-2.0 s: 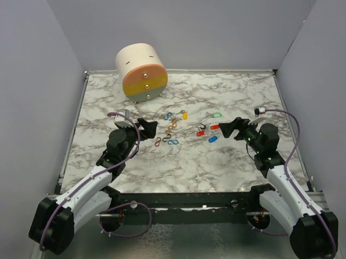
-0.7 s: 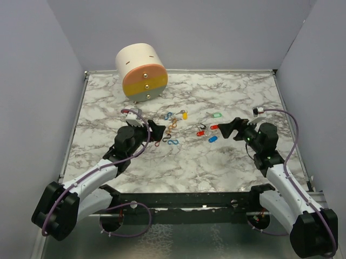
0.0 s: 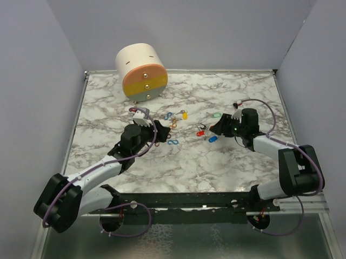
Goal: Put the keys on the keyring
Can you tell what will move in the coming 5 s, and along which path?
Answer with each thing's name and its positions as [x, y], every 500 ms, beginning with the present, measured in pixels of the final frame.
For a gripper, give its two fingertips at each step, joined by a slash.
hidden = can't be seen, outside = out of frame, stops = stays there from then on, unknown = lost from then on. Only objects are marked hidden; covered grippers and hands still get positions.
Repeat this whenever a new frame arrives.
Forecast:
key with yellow tag: [183, 114] [183, 114] [183, 114] [183, 114] [183, 114] [183, 115] [184, 115] [184, 115] [183, 115] [184, 116] [190, 119]
robot's right gripper: [210, 129]/[217, 130] [203, 127]/[209, 127] [202, 122]/[208, 122] [197, 111]/[203, 110] [189, 112]/[194, 112] [185, 112]/[191, 111] [183, 112]/[187, 111] [185, 112]/[186, 112] [187, 113]/[188, 113] [186, 114]/[186, 113] [190, 117]/[190, 116]

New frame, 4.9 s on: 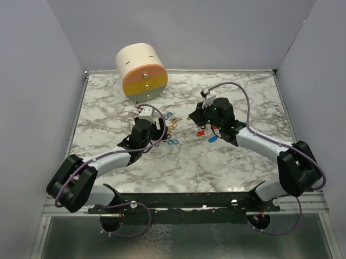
blue S-shaped clip: [169, 116] [169, 116] [169, 116] [169, 116] [169, 116] hidden hidden hidden [169, 116] [171, 114] [176, 113]
robot's left gripper: [152, 126]/[167, 127] [156, 120]/[171, 122] [155, 115]/[170, 119] [154, 114]/[168, 118] [157, 114]/[170, 118] [161, 114]/[169, 117] [162, 114]/[170, 117] [163, 114]/[169, 116] [166, 114]/[168, 114] [167, 114]/[168, 114] [173, 113]/[174, 113]

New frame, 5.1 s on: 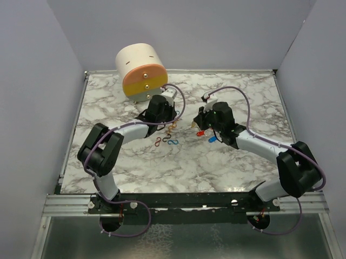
blue S-shaped clip: [176, 113] [185, 119] [188, 121] stops
robot's left gripper: [175, 113]/[176, 113] [185, 121]/[186, 121] [187, 122]/[187, 122] [189, 120]/[190, 120] [189, 120]/[190, 120] [189, 121]/[190, 121] stops

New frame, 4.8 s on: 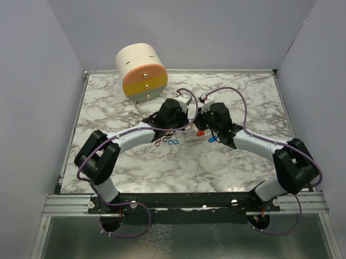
key with yellow tag: [192, 125] [195, 124] [185, 107] [184, 101] [188, 105] stops
blue S-shaped clip: [190, 121] [192, 123] [182, 106] [184, 97] hidden [188, 98] stops
robot's left gripper: [188, 122]/[189, 122] [178, 121]/[188, 126] [155, 119]/[174, 123] [149, 127]/[168, 129] [150, 128]/[168, 130] [147, 136]/[162, 137] [146, 140]/[161, 142] [148, 140]/[161, 141] [152, 140]/[161, 141] [155, 141]/[159, 141] [156, 141]/[159, 141]
robot's right gripper: [193, 119]/[194, 119] [196, 118]/[197, 118] [188, 105]/[189, 105] [183, 97]/[184, 96] [184, 98]/[191, 96] [198, 109]/[207, 107] [204, 114]/[212, 112] [204, 114]/[212, 113] stops

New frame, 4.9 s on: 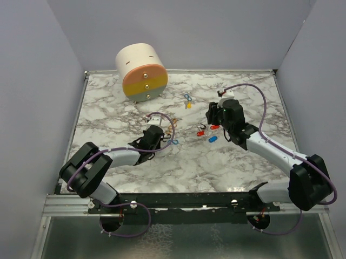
robot's left gripper: [156, 141]/[159, 141] [156, 141]/[160, 141] [155, 141]/[162, 141] [159, 141]/[159, 141] [159, 141]/[159, 141] [161, 134]/[161, 134] stops
robot's right gripper: [207, 113]/[214, 112] [207, 113]/[214, 112] [207, 113]/[214, 112] [207, 113]/[214, 112] [207, 114]/[214, 113] [209, 119]/[214, 118] [210, 112]/[214, 112] [211, 113]/[215, 113] [212, 113]/[215, 113] [213, 112]/[214, 112] [215, 111]/[215, 111]

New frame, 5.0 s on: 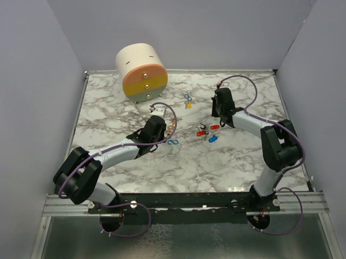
red S-shaped clip: [165, 140] [165, 139] [171, 127] hidden hidden [177, 122] stops
key with green tag: [215, 118] [203, 117] [187, 125] [183, 130] [183, 130] [183, 131] [183, 131] [182, 132] stops
robot's left gripper: [162, 133]/[162, 133] [167, 128]/[167, 128] [171, 126]/[172, 127] [174, 125]/[174, 126] [176, 125]/[176, 125] [177, 125]/[177, 125] [179, 126]/[179, 126] [180, 124]/[180, 125] stops
robot's right gripper: [215, 110]/[215, 110] [200, 111]/[201, 111] [187, 122]/[188, 121] [184, 126]/[184, 126] [184, 127]/[184, 126] [183, 127]/[183, 126] [183, 127]/[183, 127] [182, 128]/[182, 127] stops

